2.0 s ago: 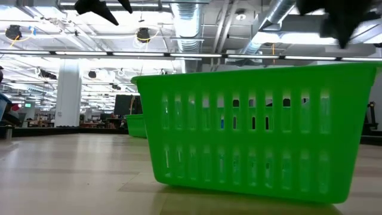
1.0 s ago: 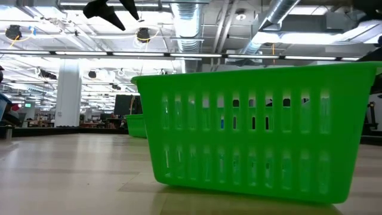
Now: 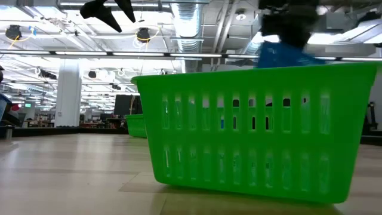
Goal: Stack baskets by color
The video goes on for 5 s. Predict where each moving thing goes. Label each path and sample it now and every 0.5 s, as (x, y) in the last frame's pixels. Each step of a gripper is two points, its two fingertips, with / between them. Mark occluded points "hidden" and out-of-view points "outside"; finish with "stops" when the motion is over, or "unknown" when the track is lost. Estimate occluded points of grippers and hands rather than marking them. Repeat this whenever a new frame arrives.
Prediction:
blue slotted plastic basket: (289, 69) (232, 75) (223, 94) (217, 107) (217, 111) (217, 113) hidden hidden hidden hidden hidden
robot's right gripper: (284, 72)/(284, 72) (232, 72)/(232, 72) (219, 94)/(219, 94) (219, 102)/(218, 101) (220, 101)/(221, 102) (230, 94)/(231, 99) (217, 94)/(217, 98) (208, 100)/(211, 100) (210, 109)/(215, 111) (209, 116)/(213, 117) (208, 115)/(211, 116)

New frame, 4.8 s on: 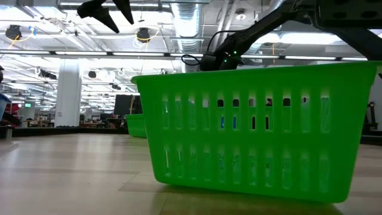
blue slotted plastic basket: hidden hidden hidden (210, 100) (232, 57) (239, 85) (242, 103) hidden hidden hidden hidden
robot's right gripper: (209, 116)/(212, 116) (207, 121)/(212, 122) (211, 125)/(212, 125) (215, 80)/(215, 80) (251, 61)/(252, 61) (252, 90)/(252, 90) (253, 107)/(255, 108) (251, 104)/(254, 106) (252, 106)/(260, 109) (256, 86)/(263, 92) (248, 122)/(252, 126)

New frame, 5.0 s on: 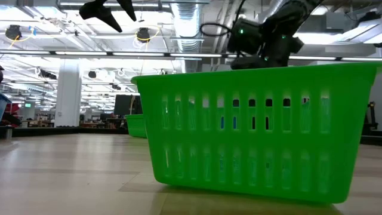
green slotted plastic basket: (152, 126) (146, 126) stops
blue slotted plastic basket: (0, 110) (0, 110) (0, 110) (0, 110) (0, 112) (8, 121) (29, 125) hidden hidden hidden hidden
robot's left gripper: (122, 32)/(135, 23) (118, 33)/(129, 20) (80, 39)/(82, 21) outside outside (21, 130)/outside (107, 140)/(107, 143) (178, 92)/(191, 83) (168, 16)/(180, 5) outside outside
robot's right gripper: (248, 122)/(252, 126) (218, 110)/(222, 112) (223, 52)/(225, 56) (236, 47)/(238, 51) (237, 49)/(239, 53) (240, 51)/(242, 54) (242, 48)/(244, 52) (246, 52)/(248, 55) (217, 75)/(224, 82) (204, 114)/(214, 119) (193, 101)/(202, 108)

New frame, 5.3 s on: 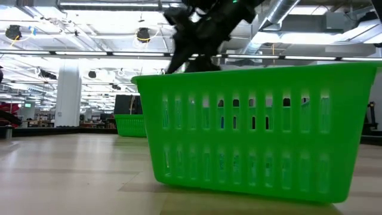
blue slotted plastic basket: hidden (170, 118) (134, 127) (134, 126) (144, 117) (161, 84) (202, 76) (202, 97) (202, 105) stops
robot's right gripper: (167, 76)/(176, 86) (155, 80)/(165, 89) (156, 98)/(165, 105) (147, 107)/(164, 118) (155, 133)/(165, 138) (172, 88)/(172, 88) (210, 80)/(210, 80) (210, 99)/(210, 99) (211, 106)/(211, 106) (212, 110)/(212, 110) (212, 111)/(212, 111)

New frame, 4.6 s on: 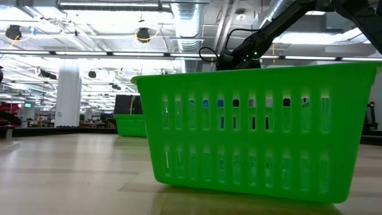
green slotted plastic basket: (253, 130) (253, 130) (253, 130) (253, 130) (253, 130) (253, 130) (229, 114) (204, 97) (165, 60) (150, 71) (140, 83)
blue slotted plastic basket: (202, 107) (202, 108) (202, 109) (202, 110) hidden hidden hidden hidden (204, 124) stops
robot's right gripper: (212, 110)/(212, 110) (213, 111)/(213, 112) (211, 110)/(213, 112) (219, 96)/(222, 99) (223, 98)/(226, 100) (250, 61)/(251, 68) (244, 80)/(247, 95) (242, 138)/(247, 145) (187, 85)/(188, 86) (165, 68)/(166, 69) (157, 95)/(157, 95)

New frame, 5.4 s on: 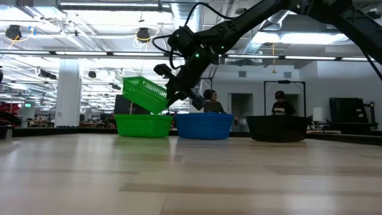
green slotted plastic basket: (146, 94) (143, 106) (142, 112) (140, 113) (139, 115) (134, 123) stops
green slotted plastic basket: (143, 125) (144, 126) (143, 126) (139, 126) (138, 126) (134, 126) stops
robot's left gripper: outside outside outside outside outside outside outside outside outside (80, 19)/(79, 0) (95, 59)/(94, 43)
robot's right gripper: (166, 104)/(166, 104) (164, 102)/(169, 107) (158, 90)/(166, 98) (154, 72)/(161, 78) (171, 90)/(179, 93) (160, 101)/(168, 105) (186, 19)/(191, 24) outside outside (301, 21)/(299, 31) (296, 45)/(294, 54)

